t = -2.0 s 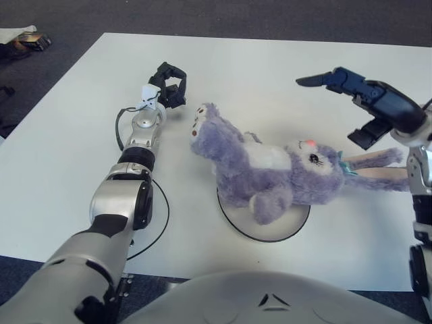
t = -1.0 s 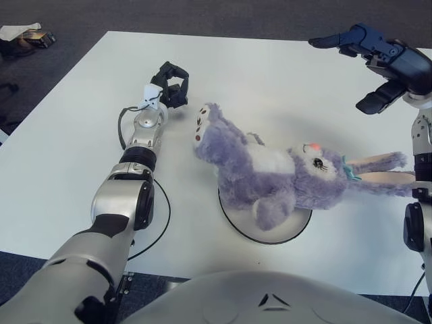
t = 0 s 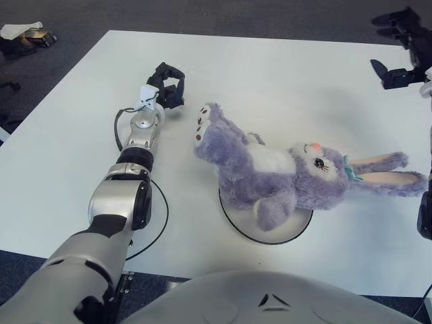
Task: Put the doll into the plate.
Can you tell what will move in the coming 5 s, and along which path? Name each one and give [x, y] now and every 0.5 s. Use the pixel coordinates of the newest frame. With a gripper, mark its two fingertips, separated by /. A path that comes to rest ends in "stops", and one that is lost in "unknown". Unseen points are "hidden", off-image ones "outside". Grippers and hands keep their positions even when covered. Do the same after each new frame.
purple plush rabbit doll: [278, 171] [278, 171] [278, 171] [278, 171] [278, 171] [278, 171] [278, 171] [276, 171] [271, 172] [269, 173] [267, 173]
left gripper: [182, 78]/[184, 76] [179, 79]/[182, 76] [176, 79]/[179, 76] [173, 80]/[176, 76] [170, 79]/[173, 76] [167, 79]/[169, 76] stops
right gripper: [371, 60]/[371, 21] [371, 61]/[373, 21] [371, 61]/[374, 22] [371, 61]/[375, 22] [386, 75]/[390, 52] [401, 88]/[405, 81] [394, 94]/[396, 92] [375, 95]/[374, 92] [362, 94]/[360, 92] [354, 91]/[351, 91] [347, 89]/[342, 90]

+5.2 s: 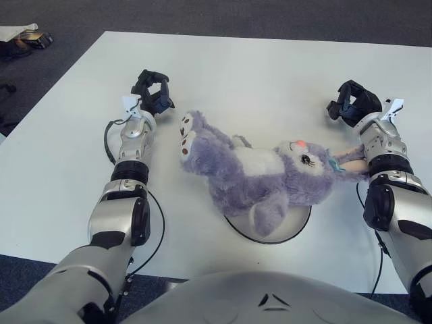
purple plush rabbit doll: [267, 173] [267, 173] [266, 173] [265, 173] [251, 174] [242, 175] [241, 175] stops
white plate with dark rim: [265, 196] [265, 196] [265, 196] [265, 196] [257, 197] [251, 198] [250, 198] stops
left gripper: [165, 81]/[169, 79] [165, 81]/[169, 79] [166, 82]/[170, 80] [164, 82]/[167, 80] [168, 84]/[170, 80] [170, 86]/[172, 81] [170, 89]/[172, 84] [170, 92]/[173, 87] [170, 96]/[173, 91] [171, 101]/[174, 97] [171, 105]/[175, 101]
right gripper: [344, 88]/[339, 90] [342, 87]/[337, 90] [341, 84]/[335, 88] [349, 76]/[344, 75] [334, 66]/[328, 64] [324, 62]/[317, 60] [322, 66]/[314, 65] [320, 70]/[310, 70] [318, 75]/[309, 74] [317, 79]/[309, 79] [319, 82]/[312, 82]

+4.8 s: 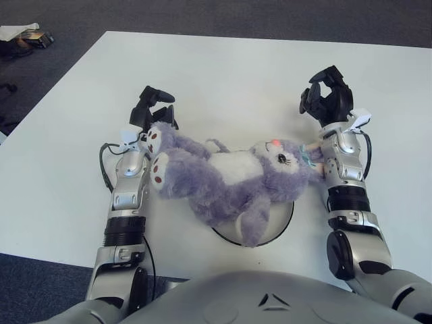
purple plush rabbit doll: [239, 178] [240, 179] [240, 180] [240, 180] [241, 180] [243, 183] [244, 184] stops
left gripper: [171, 105]/[175, 100] [171, 106]/[174, 102] [170, 107]/[174, 103] [168, 105]/[171, 101] [163, 99]/[166, 95] [157, 92]/[160, 88] [155, 89]/[158, 85] [159, 91]/[161, 88] [167, 102]/[171, 98] [170, 107]/[174, 104] [170, 108]/[174, 105]
right gripper: [316, 82]/[309, 82] [323, 82]/[317, 81] [331, 83]/[326, 81] [340, 84]/[335, 82] [345, 91]/[339, 90] [346, 103]/[341, 101] [343, 111]/[338, 109] [336, 116]/[332, 115] [331, 120]/[328, 119] stops

